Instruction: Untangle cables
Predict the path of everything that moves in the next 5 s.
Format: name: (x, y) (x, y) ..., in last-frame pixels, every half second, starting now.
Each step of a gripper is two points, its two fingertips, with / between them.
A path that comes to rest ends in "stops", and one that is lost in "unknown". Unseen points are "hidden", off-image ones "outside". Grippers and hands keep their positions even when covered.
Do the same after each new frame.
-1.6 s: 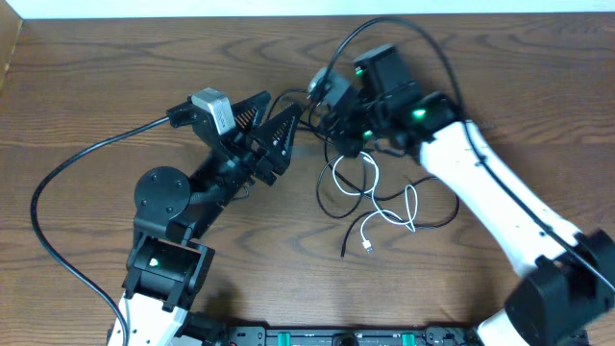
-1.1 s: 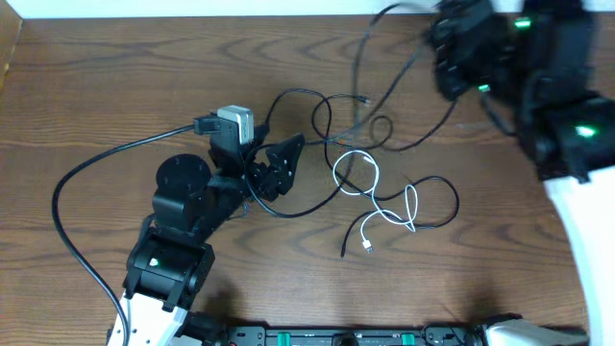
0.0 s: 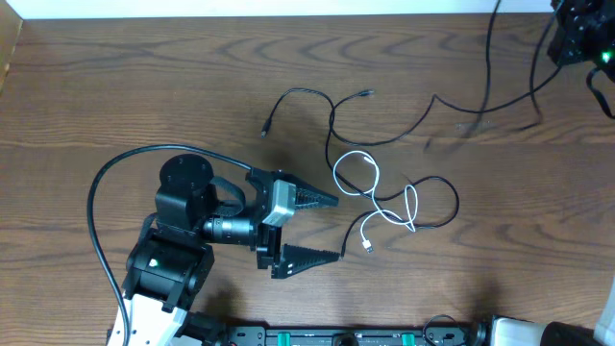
long black cable: (461, 109) (485, 116) (509, 123) (518, 131) (519, 136) (519, 136) (519, 136) (520, 136) (524, 137) (537, 147) (550, 157)
short black cable: (365, 178) (374, 172) (383, 166) (384, 165) (384, 165) (384, 165) (384, 165) (385, 165) (388, 163) stops
robot's left gripper: (339, 205)/(338, 257) (307, 184)/(330, 214) (304, 193)/(327, 219) (303, 196)/(326, 221) stops
robot's right gripper: outside outside outside outside (556, 107)/(594, 140) (462, 77)/(495, 110) (416, 129)/(449, 102) (410, 142)/(427, 115) (413, 129)/(413, 129) (418, 70)/(418, 70) (580, 69)/(580, 69)

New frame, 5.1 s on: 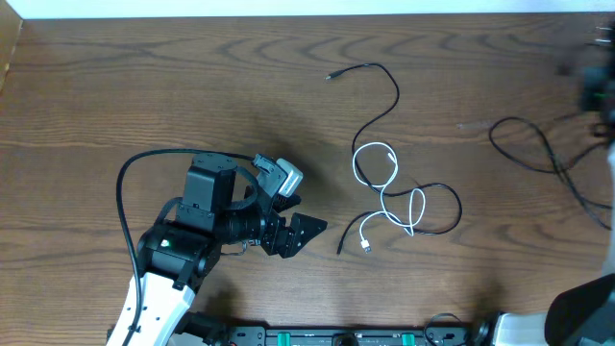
long black cable: (553, 159) (554, 157) (556, 155) (557, 155) (559, 158) (562, 155) (581, 142) (603, 122) hidden hidden hidden
robot's left gripper: (302, 201)/(325, 225) (302, 201)/(325, 225) (301, 201)/(325, 225) (301, 201)/(325, 226) (301, 204)/(325, 228) (301, 204)/(325, 228) (301, 207)/(323, 229) (300, 211)/(322, 233) stops
robot's right gripper: outside (561, 124)/(605, 153) (545, 166)/(587, 195) (520, 134)/(530, 177) (518, 160)/(518, 161) (502, 141)/(502, 141) (512, 150)/(512, 150) (587, 152)/(587, 152) outside outside (577, 118)/(604, 148)

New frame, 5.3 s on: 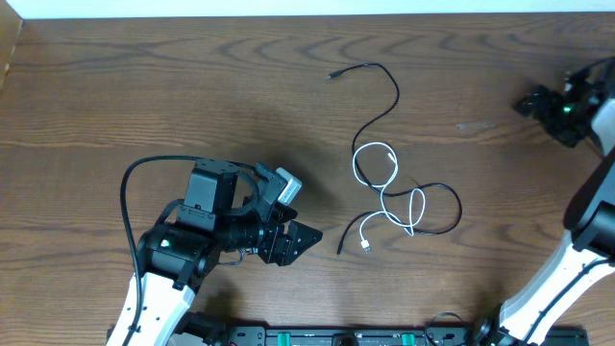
white cable: (387, 195) (387, 195) (387, 195) (387, 195) (387, 195) (387, 195) (387, 195) (387, 195) (387, 195) (387, 195) (395, 211)
robot's left gripper: (298, 215)/(321, 236) (298, 215)/(321, 236) (298, 214)/(321, 236) (298, 214)/(321, 236) (298, 214)/(320, 236) (286, 197)/(314, 216) (239, 187)/(278, 192) (232, 190)/(276, 193) stops
robot's right gripper: (516, 106)/(547, 129) (541, 154)/(579, 184) (565, 172)/(581, 212) outside (570, 149)/(590, 190) (463, 137)/(500, 161) (402, 166)/(446, 168) (376, 173)/(424, 173) (368, 194)/(413, 197) (374, 205)/(399, 208) (390, 215)/(390, 215)

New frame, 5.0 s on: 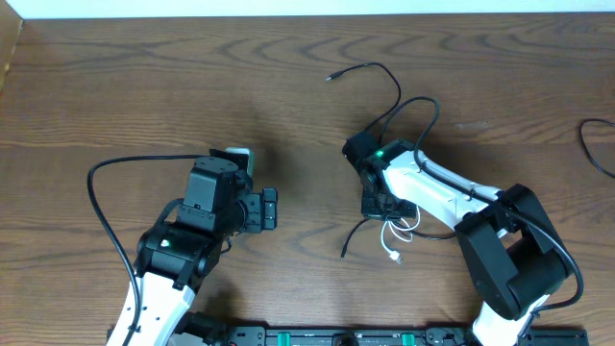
white cable: (395, 211) (375, 161) (440, 106) (548, 96) (593, 112) (607, 143) (605, 172) (603, 195) stops
robot's left gripper: (231, 190)/(276, 194) (231, 191)/(276, 194) (231, 191)/(276, 194) (231, 192)/(276, 196) (231, 192)/(276, 196) (230, 194)/(276, 198) (229, 194)/(276, 198) (231, 182)/(279, 187) (238, 127)/(285, 132) (152, 127)/(207, 120) (173, 190)/(206, 186)
robot's right gripper: (390, 215)/(390, 215) (389, 137)/(389, 137) (488, 67)/(488, 67) outside outside outside outside outside (473, 75)/(512, 89) (396, 146)/(433, 136) (373, 197)/(402, 172)

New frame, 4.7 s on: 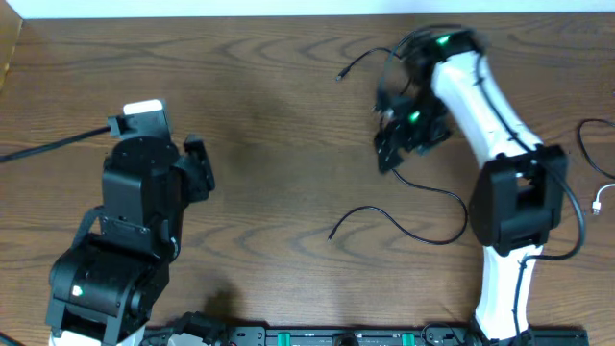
robot's left gripper: (146, 149)/(192, 141) (196, 210)/(227, 207) (227, 234)/(256, 235) stops
robot's right gripper: (381, 173)/(415, 156) (374, 190)/(404, 163) (375, 187)/(404, 158) (352, 172)/(376, 157) (359, 206)/(392, 192) (370, 224)/(392, 194) (367, 204)/(382, 179) (363, 202)/(379, 176) (359, 200)/(375, 171) (365, 171)/(397, 144) (386, 157)/(407, 147)

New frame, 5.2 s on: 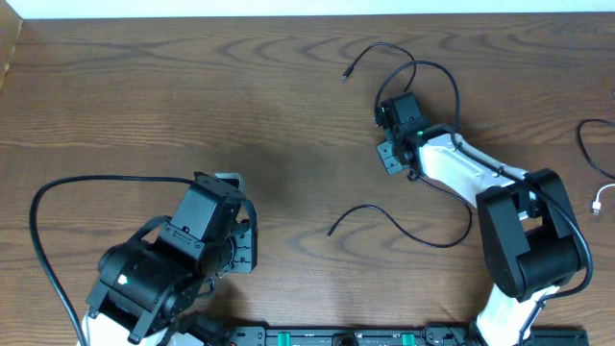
short black cable: (403, 157) (404, 158) (404, 106) (573, 93) (593, 138) (583, 142) (572, 146) (564, 147) (560, 147) (568, 151) (598, 139)
white cable: (603, 195) (603, 195) hidden (603, 195) (603, 195) (603, 197) (606, 195) (607, 192) hidden hidden (608, 219)
robot's right gripper: (390, 157)/(409, 149) (404, 158)/(404, 158) outside outside outside outside (561, 62)/(584, 81) (527, 92)/(527, 92) (514, 139)/(514, 139) (583, 161)/(583, 161) outside

